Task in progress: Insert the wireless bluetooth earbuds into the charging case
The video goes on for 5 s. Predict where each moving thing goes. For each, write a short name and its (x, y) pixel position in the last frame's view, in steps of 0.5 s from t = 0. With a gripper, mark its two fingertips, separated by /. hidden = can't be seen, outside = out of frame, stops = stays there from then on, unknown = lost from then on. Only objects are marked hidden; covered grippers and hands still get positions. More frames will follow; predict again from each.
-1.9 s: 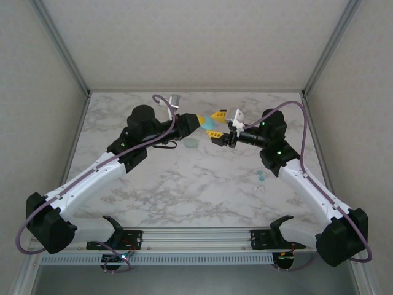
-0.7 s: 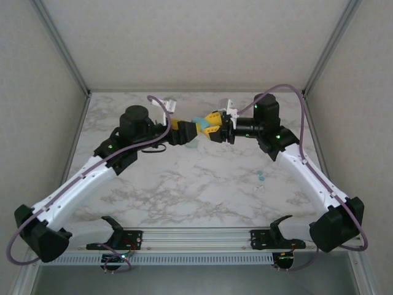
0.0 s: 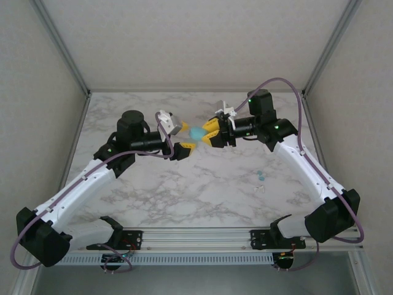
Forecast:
light blue charging case: (198, 133) (198, 133) (197, 132) (197, 132) (197, 132) (196, 133) (196, 134) (196, 130) (192, 127) stops
robot's left gripper: (188, 127)/(195, 144) (194, 129)/(198, 142) (195, 129)/(199, 139) (195, 131)/(199, 141) (197, 129)/(200, 140) (197, 131)/(199, 139) (196, 134)/(198, 141) (197, 133)/(199, 140) (191, 130)/(194, 136) stops
robot's right gripper: (203, 139)/(202, 132) (202, 139)/(202, 131) (202, 139)/(201, 131) (201, 138)/(201, 130) (201, 138)/(201, 130) (202, 139)/(201, 130) (203, 135)/(204, 123) (203, 127)/(207, 116) (241, 114)/(250, 115) (258, 171)/(265, 176) (256, 168)/(263, 171)

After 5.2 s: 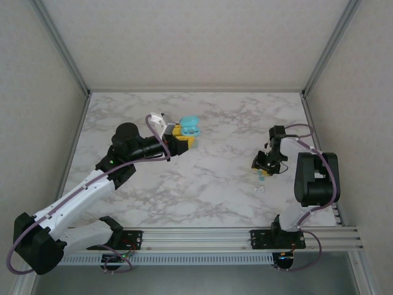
light blue earbud: (259, 173) hidden (252, 168) (252, 168) (252, 168) (250, 169) (234, 172) (230, 172) (233, 172) hidden (230, 173)
robot's right gripper: (253, 169)/(260, 173) (248, 171)/(254, 173) (249, 165)/(256, 168) (246, 160)/(254, 161) (248, 164)/(253, 165) (246, 167)/(249, 167) (224, 171)/(228, 172) (227, 171)/(232, 172) (233, 172)/(238, 173) (231, 178)/(236, 179) (228, 168)/(236, 171)

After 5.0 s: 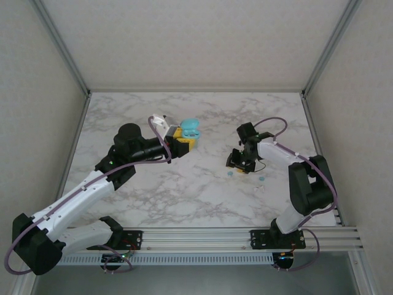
light blue earbud: (230, 173) (229, 173) (228, 172) (226, 167) (225, 162) (214, 149) (203, 136) (194, 129) (188, 130) (184, 130) (184, 132)
robot's left gripper: (189, 133)/(193, 139) (188, 132)/(192, 138) (188, 132)/(192, 138) (188, 132)/(192, 138) (185, 131)/(190, 137) (180, 132)/(186, 138) (180, 132)/(185, 138) (180, 131)/(185, 138) (184, 130)/(189, 137) stops
robot's right gripper: (228, 168)/(236, 171) (224, 172)/(231, 174) (224, 171)/(230, 173) (226, 172)/(229, 173) (221, 158)/(224, 159) (212, 128)/(214, 128) (199, 124)/(201, 125) (194, 123)/(195, 124) (187, 129)/(188, 130) (183, 128)/(184, 128) (182, 128)/(184, 128)

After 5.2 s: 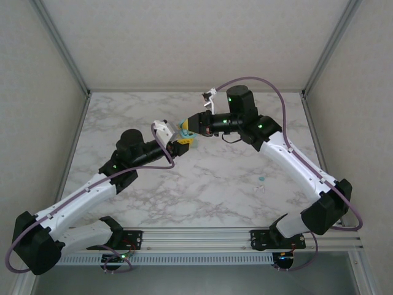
robot's right gripper: (182, 128)/(184, 129) (182, 128)/(185, 129) (183, 129)/(185, 129) (183, 129)/(185, 130) (183, 129)/(185, 130) (182, 129)/(185, 129) (183, 128)/(187, 129) (186, 128)/(192, 129) (254, 129)/(262, 132) (258, 174)/(265, 180) (254, 174)/(261, 180)

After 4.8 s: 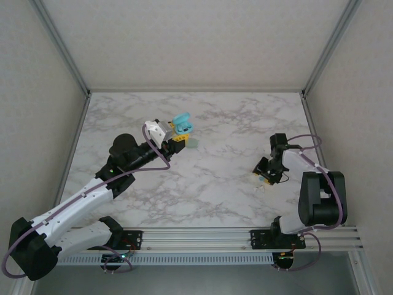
light blue charging case: (182, 124) (183, 125) (184, 125) (184, 126) (184, 126) (184, 126) (186, 127) (188, 128) (190, 129) stops
light blue earbud: (180, 129) (181, 130) (181, 130) (181, 131) (181, 131) (182, 131) (184, 132) (186, 133) stops
light blue earbud: (262, 179) (259, 176) (259, 176) (259, 176) (259, 177) (251, 167) (233, 142) (213, 131) (201, 131) (198, 131) (197, 131)
robot's left gripper: (181, 125)/(187, 132) (182, 126)/(187, 132) (182, 127)/(188, 133) (182, 127)/(188, 134) (182, 127)/(188, 134) (182, 127)/(188, 134) (183, 128)/(188, 134) (187, 129)/(192, 136) (189, 129)/(193, 136) stops
robot's right gripper: (255, 175)/(263, 181) (249, 174)/(257, 180) (255, 169)/(261, 172) (253, 175)/(260, 176) (254, 176)/(259, 177) (253, 169)/(256, 170) (236, 130)/(238, 131) (210, 127)/(211, 128) (197, 129)/(198, 130) stops

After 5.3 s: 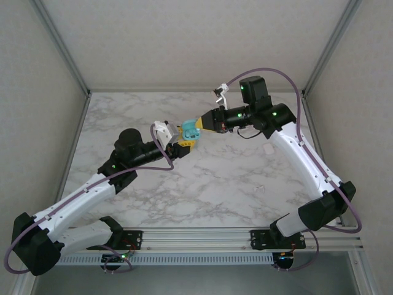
light blue charging case: (191, 130) (191, 130) (191, 130) (191, 130) (192, 130) (193, 130) (195, 131) (193, 142) (194, 150) (197, 151) (198, 151)
robot's left gripper: (189, 132)/(194, 139) (189, 131)/(194, 139) (190, 131)/(194, 138) (191, 132)/(195, 139) (191, 131)/(195, 138) (192, 131)/(197, 138) (193, 130)/(198, 138) (194, 132)/(199, 138) (189, 155)/(195, 159) (197, 149)/(202, 152) (196, 150)/(201, 153)
robot's right gripper: (196, 126)/(197, 127) (196, 127)/(198, 128) (195, 129)/(197, 129) (195, 129)/(198, 130) (198, 127)/(204, 128) (204, 110)/(213, 113) (194, 118)/(202, 121) (215, 130)/(224, 133) (232, 143)/(241, 150) (233, 146)/(242, 153) (234, 148)/(244, 155)

